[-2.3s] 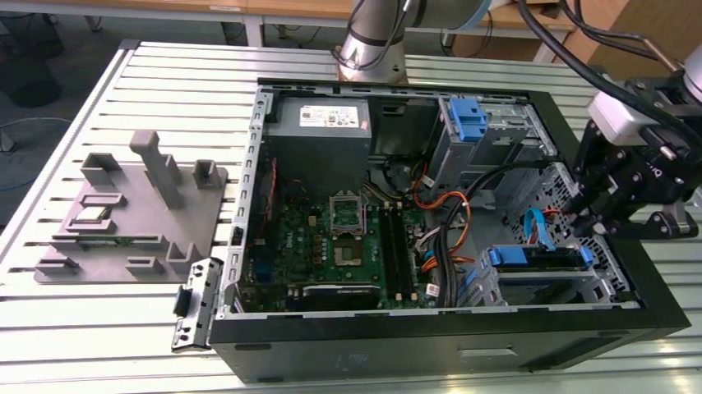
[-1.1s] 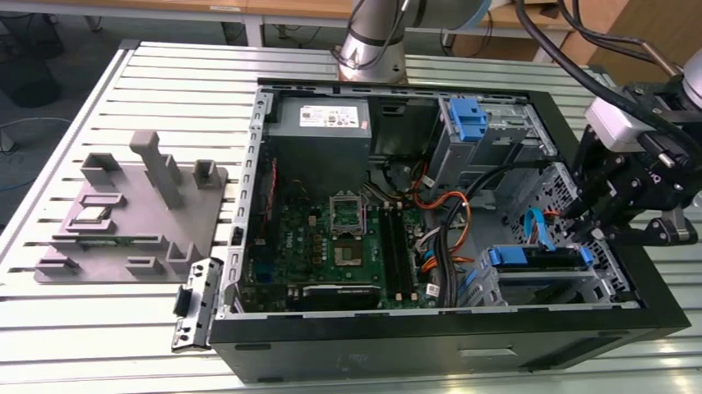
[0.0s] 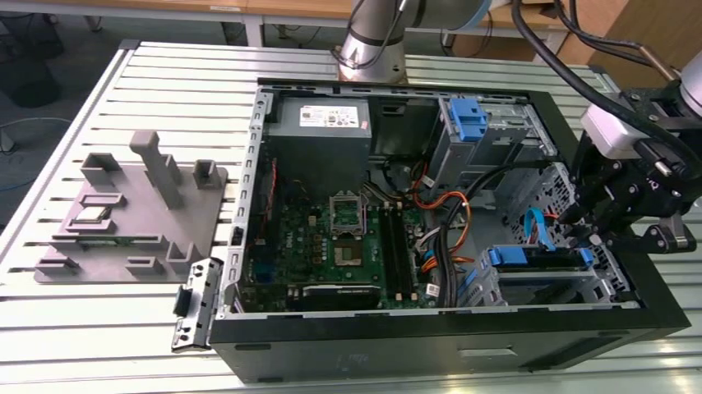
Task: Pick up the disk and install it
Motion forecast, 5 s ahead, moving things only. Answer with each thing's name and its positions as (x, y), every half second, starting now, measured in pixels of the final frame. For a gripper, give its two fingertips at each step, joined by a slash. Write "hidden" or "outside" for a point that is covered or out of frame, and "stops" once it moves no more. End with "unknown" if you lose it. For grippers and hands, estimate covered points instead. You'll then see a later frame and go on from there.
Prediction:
black SATA power connector with colored wires: (565, 229) (565, 229) (565, 229) (565, 229) (566, 230) (566, 230) (565, 232) (565, 234) (563, 239) stops
black robot gripper: (559, 221)/(567, 236) (559, 221)/(567, 236) (560, 222)/(567, 236) (560, 223)/(567, 235) (561, 225)/(567, 235) (562, 227)/(567, 234) (560, 228)/(566, 237) (559, 231)/(565, 239) (558, 235)/(563, 243) stops

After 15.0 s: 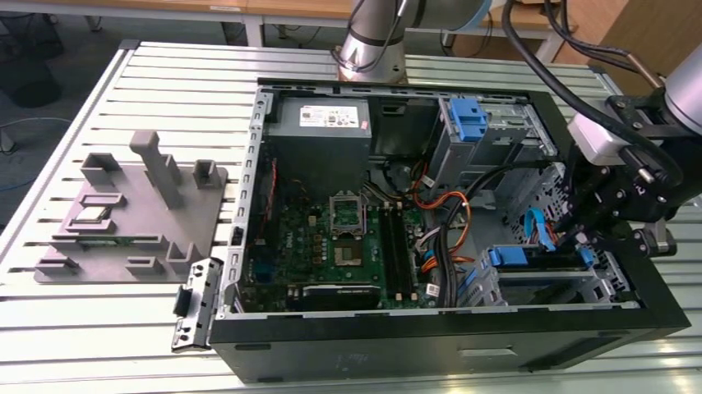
black robot gripper: (553, 230)/(559, 245) (553, 230)/(559, 245) (553, 230)/(559, 245) (554, 228)/(561, 244) (558, 224)/(565, 239) (562, 220)/(569, 235) (566, 216)/(573, 231) stops

